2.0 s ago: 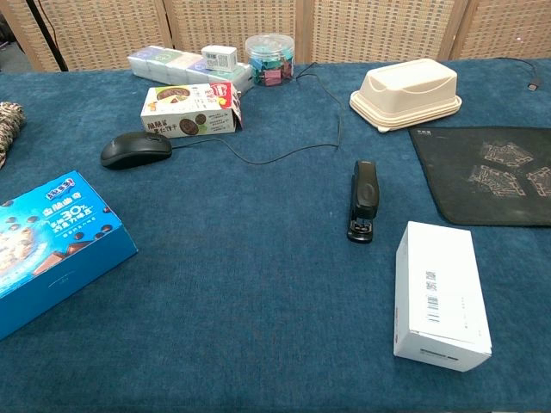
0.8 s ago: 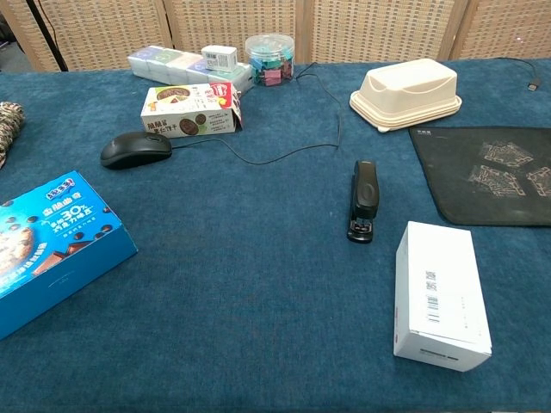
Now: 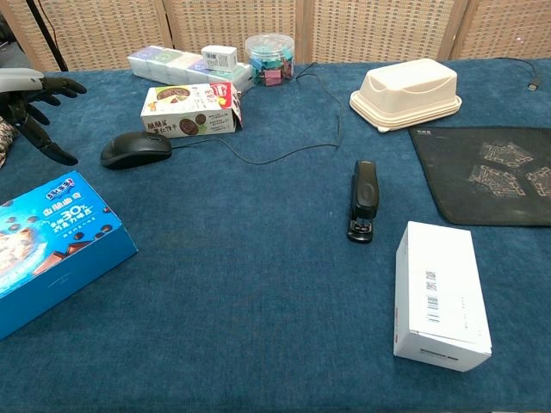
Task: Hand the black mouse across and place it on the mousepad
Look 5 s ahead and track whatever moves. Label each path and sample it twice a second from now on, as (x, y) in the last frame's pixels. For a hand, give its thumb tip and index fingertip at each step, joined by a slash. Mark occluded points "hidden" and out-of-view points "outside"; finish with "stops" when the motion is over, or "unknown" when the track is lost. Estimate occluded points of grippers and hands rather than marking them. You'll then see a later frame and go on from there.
black wired mouse: (136, 150) (136, 150) (136, 158) (133, 157) (161, 145) (237, 153) (283, 168) (317, 184) stops
left robot hand: (75, 162)/(85, 90) (127, 174)/(134, 116) (140, 170)/(146, 136) (146, 165)/(143, 136) (177, 148)/(170, 120) (256, 154)/(242, 126) (306, 166)/(285, 141) (337, 179)/(294, 122) (343, 143)/(295, 75) (210, 62)/(159, 0) (46, 28)/(4, 0)

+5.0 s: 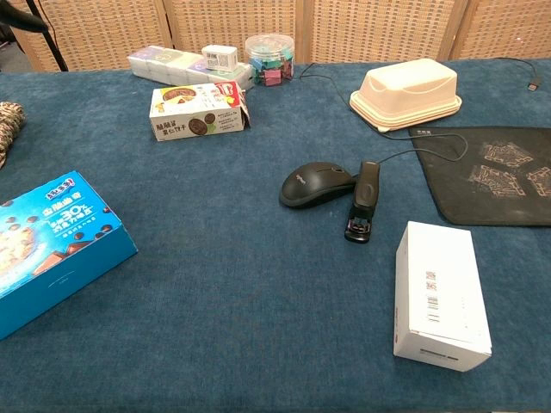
black wired mouse: (317, 184) (317, 184) (317, 184) (317, 184) (317, 184) (317, 184) (317, 184) (319, 189) (314, 162) (354, 119) (430, 117)
right robot hand: outside outside (397, 145)/(322, 35) (328, 166)/(266, 78) (319, 197)/(266, 119) (329, 206)/(279, 132) (328, 214)/(293, 169) (326, 216)/(299, 176) (323, 188)/(290, 150) (371, 142)/(330, 111) (452, 134)/(403, 113)

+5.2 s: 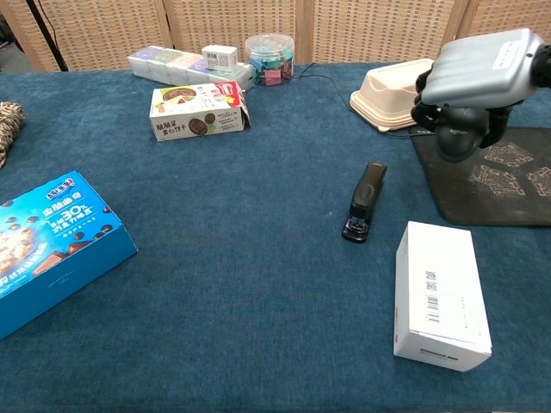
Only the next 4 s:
black wired mouse: (461, 129) (521, 128) (527, 148) (526, 166) (519, 162) (512, 162) stops
right robot hand: (484, 145)/(433, 128) (547, 142)/(493, 131) (549, 160)/(501, 151) (549, 175)/(501, 168) (548, 170)/(491, 163) (546, 167)/(476, 160) (549, 157)/(464, 145) (549, 101)/(476, 86) outside

